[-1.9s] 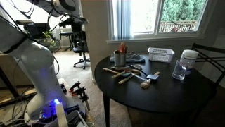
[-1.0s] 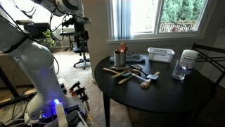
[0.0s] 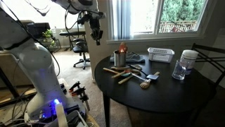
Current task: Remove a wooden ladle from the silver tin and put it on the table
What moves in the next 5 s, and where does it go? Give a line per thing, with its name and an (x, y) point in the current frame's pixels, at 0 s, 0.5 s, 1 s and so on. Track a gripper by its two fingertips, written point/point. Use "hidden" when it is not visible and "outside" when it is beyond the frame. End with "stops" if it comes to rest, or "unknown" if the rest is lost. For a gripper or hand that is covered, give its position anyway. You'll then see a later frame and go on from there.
gripper: (99, 45)/(98, 45) (107, 42)/(107, 42) (117, 39)/(114, 40) (123, 37)/(116, 39) (128, 37)/(120, 39) (129, 38)/(121, 40) (130, 37)/(121, 40) (130, 39)/(122, 40) (129, 39)/(122, 40) (124, 39)/(118, 39) (121, 43)/(115, 41)

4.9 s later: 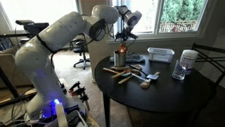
wooden ladle: (121, 53) (121, 53) (121, 53) (121, 53) (121, 53) (121, 53) (122, 53) (122, 53) (122, 51) (123, 45) (124, 41)
gripper: (121, 43)/(115, 41) (123, 43)/(117, 41) (127, 43)/(120, 41) (127, 46)/(121, 45) (129, 46)/(122, 45) (127, 47)/(121, 46) (126, 47)/(122, 47) (124, 47)/(124, 47) (125, 46)/(124, 46) (126, 37)/(125, 37) (126, 34)/(126, 34)

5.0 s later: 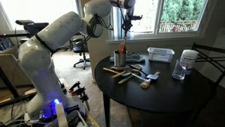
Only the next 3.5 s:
wooden ladle: (124, 41) (125, 37) (126, 34) (131, 47) (134, 58) stops
gripper: (126, 34)/(126, 34) (126, 27)/(126, 27) (128, 22)/(127, 22) (132, 24)/(131, 24) (132, 29)/(131, 29) (132, 36)/(131, 36) (132, 36)/(129, 36) (132, 36)/(126, 36)

